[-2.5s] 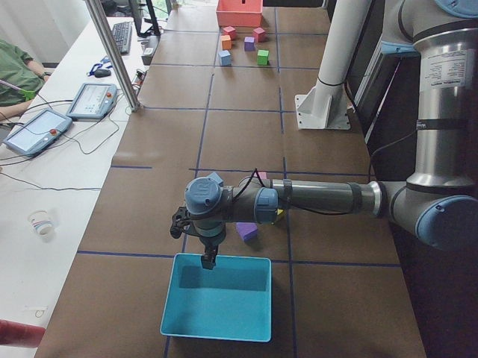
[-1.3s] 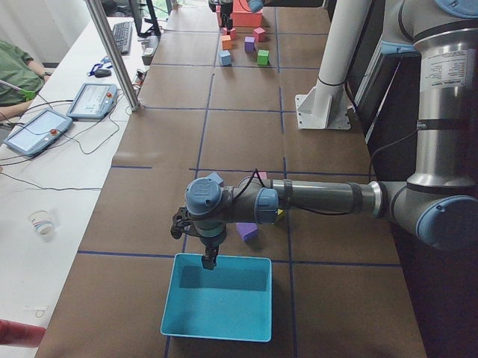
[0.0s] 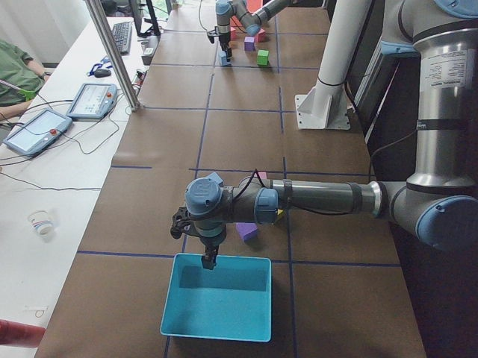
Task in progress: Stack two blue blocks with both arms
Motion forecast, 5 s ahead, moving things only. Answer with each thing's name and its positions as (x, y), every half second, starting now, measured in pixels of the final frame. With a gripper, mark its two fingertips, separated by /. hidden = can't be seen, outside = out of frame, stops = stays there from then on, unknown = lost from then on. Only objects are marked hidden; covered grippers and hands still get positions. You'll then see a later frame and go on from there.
light blue block: (225, 57) (223, 71) (221, 85) (220, 98) (221, 102) (223, 104) stops
robot's left gripper: (214, 264)/(221, 237) (214, 264)/(221, 237) (214, 264)/(221, 237) (214, 264)/(221, 237) (214, 264)/(221, 237) (214, 263)/(221, 237) (214, 263)/(221, 237) (212, 261)/(220, 235) (203, 247)/(213, 222) (193, 224)/(202, 199) (196, 196)/(207, 175)
robot's right gripper: (230, 62)/(225, 55) (225, 64)/(223, 60) (220, 81)/(220, 76) (222, 106)/(224, 100) (225, 110)/(227, 104) (225, 110)/(227, 104) (220, 102)/(222, 92) (206, 67)/(207, 58) (210, 27)/(207, 20) (230, 6)/outside (249, 3)/outside

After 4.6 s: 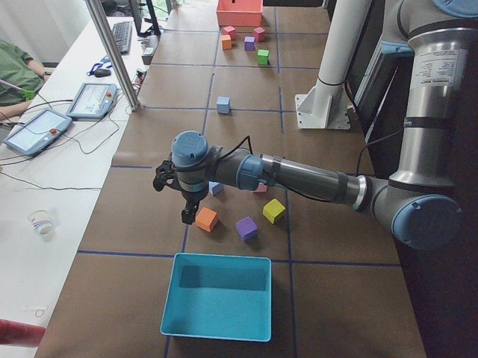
light blue block: (214, 183) (214, 183) (214, 183) (214, 183) (214, 183) (215, 183) (215, 175) (212, 153) (210, 132) (215, 119) (221, 106)
robot's left gripper: (192, 219)/(202, 195) (198, 191)/(209, 171) (202, 181)/(213, 164) (202, 183)/(216, 169) (206, 185)/(220, 171) (211, 188)/(224, 175) (213, 189)/(223, 178) (212, 180)/(219, 172) (207, 143)/(212, 135) (219, 109)/(221, 101) (224, 101)/(226, 94)
robot's right gripper: (235, 4)/outside (249, 3)/outside stops

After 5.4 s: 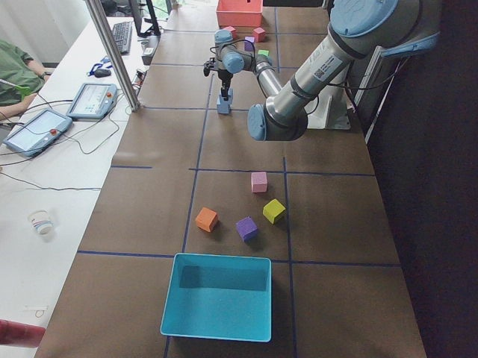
robot's left gripper: (226, 100)/(228, 93) (224, 101)/(227, 93) (216, 96)/(219, 84) (210, 111)/(216, 98) (196, 165)/(208, 149) (212, 240)/(223, 216) (221, 275)/(229, 247) stops

